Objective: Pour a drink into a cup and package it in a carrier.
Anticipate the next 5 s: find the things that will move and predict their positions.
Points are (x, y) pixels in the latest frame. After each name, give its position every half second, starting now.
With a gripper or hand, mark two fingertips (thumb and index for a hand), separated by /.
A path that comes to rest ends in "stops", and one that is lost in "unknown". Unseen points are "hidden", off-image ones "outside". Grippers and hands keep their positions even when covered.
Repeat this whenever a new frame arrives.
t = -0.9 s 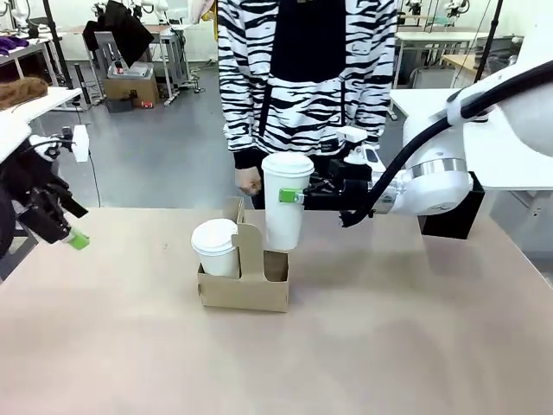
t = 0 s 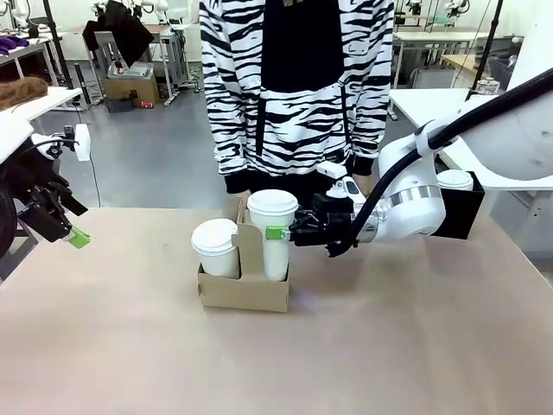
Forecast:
white lidded paper cup: (274, 237) (276, 250) (279, 261) (280, 262) (280, 262) (280, 262) (280, 262) (280, 262) (285, 256) (289, 249) hidden
white lidded paper cup: (220, 259) (223, 259) (226, 259) (227, 259) (227, 259) (227, 259) (227, 259) (227, 259) (231, 253) (234, 246) (303, 202)
brown cardboard cup carrier: (244, 269) (247, 269) (250, 270) (251, 271) (251, 271) (251, 271) (251, 271) (251, 271) (255, 264) (259, 258) (316, 211)
hand on the left: (241, 208)/(236, 216) (236, 211)/(231, 219) (233, 212)/(227, 221) (239, 206)/(233, 215) (261, 205)/(255, 213) (264, 205)/(257, 212) (267, 205)/(261, 212) (287, 173)/(282, 180) (279, 186)/(273, 196) (271, 199)/(264, 212) (332, 160)/(324, 172)
hand on the right: (356, 198)/(360, 206) (351, 201)/(356, 209) (349, 204)/(354, 211) (355, 205)/(359, 212) outside (363, 207)/(368, 214) (365, 207)/(370, 214) (363, 207)/(368, 214) (357, 195)/(360, 202) (350, 183)/(352, 190) outside
robot's right gripper: (255, 219)/(266, 232) (257, 237)/(270, 254) (259, 248)/(277, 270) (279, 236)/(295, 260) (351, 214)/(356, 237) (448, 210)/(432, 227) (458, 212)/(439, 227) stops

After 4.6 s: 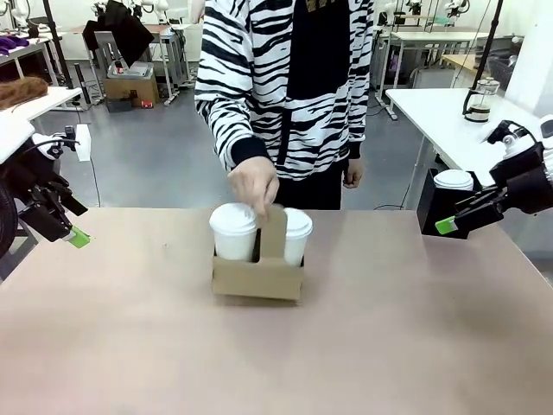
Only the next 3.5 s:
white lidded paper cup: (290, 248) hidden hidden hidden hidden (484, 103) stops
white lidded paper cup: (235, 245) (320, 191) (404, 138) (455, 105) hidden hidden hidden hidden
brown cardboard cup carrier: (260, 257) (331, 200) (401, 143) (451, 108) (469, 107) (488, 106) (495, 105) (495, 105)
hand on the left: (270, 201)/(262, 215) (347, 150)/(340, 162) (424, 98)/(418, 108) (477, 67)/(473, 76) (493, 69)/(492, 76) (508, 71)/(512, 76) (484, 100)/(486, 105) (435, 147)/(431, 153)

